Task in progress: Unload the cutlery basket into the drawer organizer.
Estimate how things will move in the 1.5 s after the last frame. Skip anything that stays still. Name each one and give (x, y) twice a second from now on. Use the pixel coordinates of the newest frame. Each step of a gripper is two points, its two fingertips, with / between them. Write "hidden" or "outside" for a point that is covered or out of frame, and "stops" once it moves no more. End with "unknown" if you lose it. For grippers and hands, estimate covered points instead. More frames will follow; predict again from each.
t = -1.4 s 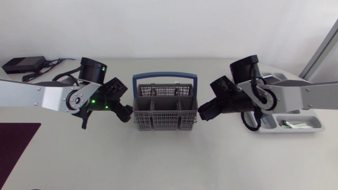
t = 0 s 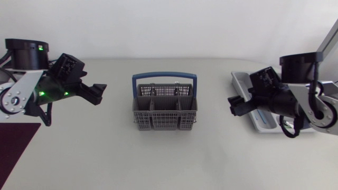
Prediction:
robot's left gripper: (87, 73)/(108, 86) (66, 72)/(92, 84) (48, 72)/(79, 85) (40, 92)/(72, 101)
robot's right gripper: (227, 101)/(248, 92) (254, 98)/(282, 89) (265, 106)/(296, 98) (267, 113)/(299, 108)

